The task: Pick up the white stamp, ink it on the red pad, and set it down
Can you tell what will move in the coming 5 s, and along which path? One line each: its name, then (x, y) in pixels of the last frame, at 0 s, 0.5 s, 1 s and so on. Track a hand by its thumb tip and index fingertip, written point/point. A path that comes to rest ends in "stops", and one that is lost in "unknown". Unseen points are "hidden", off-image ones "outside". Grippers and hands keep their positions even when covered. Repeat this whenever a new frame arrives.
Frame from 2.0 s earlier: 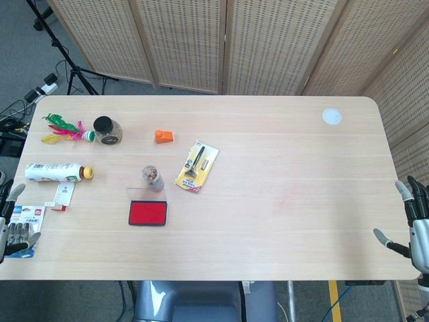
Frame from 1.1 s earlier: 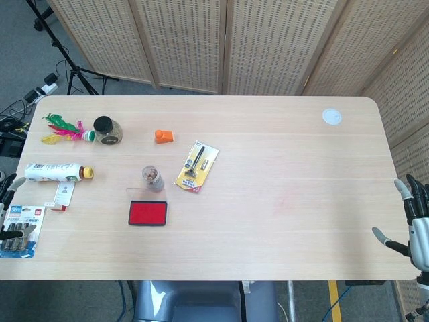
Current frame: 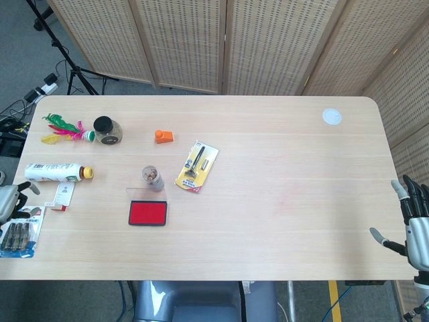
white stamp with red base: (55, 206) (55, 206) (55, 206) (55, 206) (57, 206) (61, 201) (96, 204) (122, 205) (139, 212) (141, 213) (142, 214)
left robot hand: (39, 209)/(39, 193) (46, 207)/(47, 195) (48, 208)/(49, 199) (48, 208)/(49, 200) (50, 207)/(50, 200) (53, 203)/(53, 197) (88, 206)/(89, 200) (116, 207)/(118, 201) (133, 213)/(136, 207) (137, 215)/(139, 209) (137, 216)/(139, 210)
right robot hand: (371, 229)/(392, 180) (369, 229)/(391, 180) (370, 228)/(392, 180) (371, 228)/(393, 180) (371, 228)/(394, 180) (372, 228)/(394, 180) (374, 228)/(399, 179) (376, 226)/(402, 177) stops

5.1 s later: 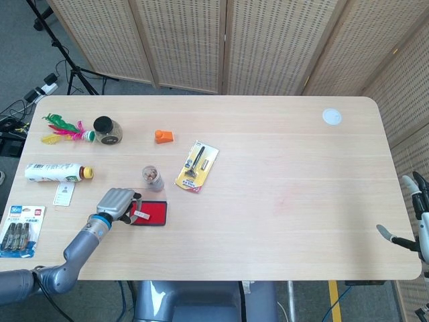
white stamp with red base: (142, 215) (143, 214) (143, 213) (141, 212) (129, 210) (106, 212) (100, 213) (101, 215) (100, 216) stops
left robot hand: (137, 217)/(139, 210) (138, 216)/(140, 209) (139, 215)/(140, 209) (137, 214)/(139, 207) (125, 212)/(126, 206) (101, 213)/(102, 206) (94, 215)/(96, 208) (96, 215)/(98, 208) (95, 215)/(98, 208) (93, 219)/(96, 211) (80, 215)/(84, 191)

